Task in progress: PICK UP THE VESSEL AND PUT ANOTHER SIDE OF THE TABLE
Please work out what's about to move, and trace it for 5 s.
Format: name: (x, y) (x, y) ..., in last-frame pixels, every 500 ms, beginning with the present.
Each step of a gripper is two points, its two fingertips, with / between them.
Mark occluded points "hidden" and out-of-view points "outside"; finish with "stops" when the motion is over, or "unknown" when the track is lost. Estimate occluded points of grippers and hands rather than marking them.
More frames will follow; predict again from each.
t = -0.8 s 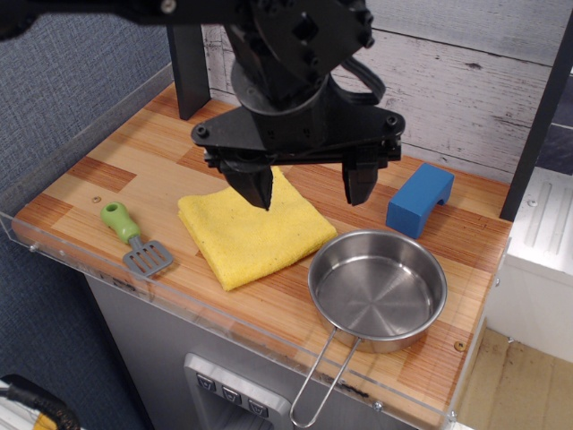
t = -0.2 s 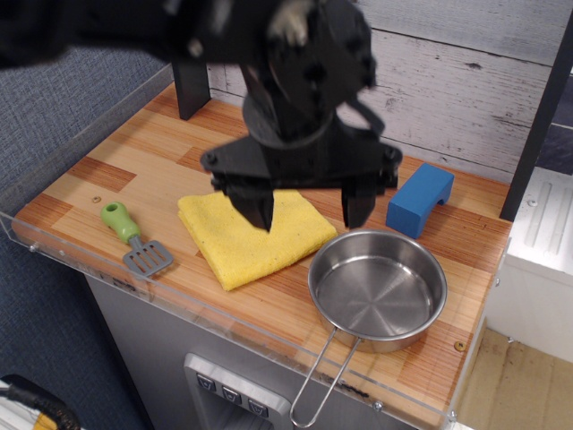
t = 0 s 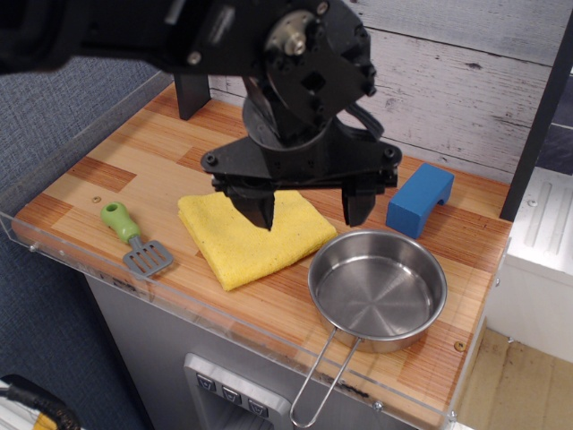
steel pan with wire handle: (376, 294) (376, 294) (376, 294) (376, 294) (365, 292) (356, 288) (398, 236) (451, 172) (378, 59) (298, 36) (281, 97)
black robot gripper: (269, 230)/(355, 226) (274, 263)/(356, 264) (278, 291)/(355, 297) (270, 304)/(342, 312) (278, 304)/(314, 306) (282, 297)/(300, 296) (312, 243)/(331, 242) (351, 179)/(372, 178) (292, 67)/(310, 66) (230, 50)/(246, 48) (226, 107)/(240, 104)

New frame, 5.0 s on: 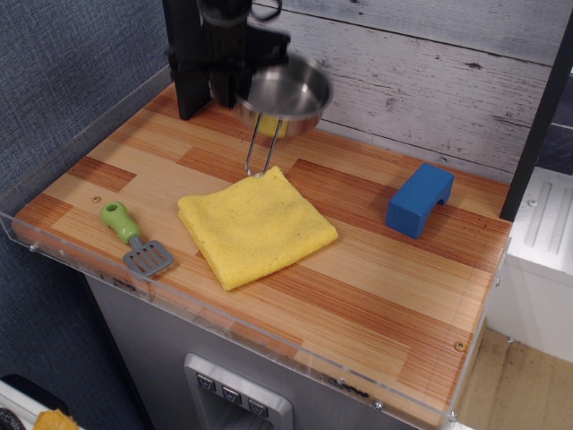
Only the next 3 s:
steel pan with wire handle: (281, 97) (265, 132) (263, 133) (274, 136) stops
black robot gripper: (226, 107)/(240, 104) (213, 147)/(228, 143) (210, 153)/(228, 148) (202, 156)/(248, 150) (208, 140)/(264, 132) outside outside

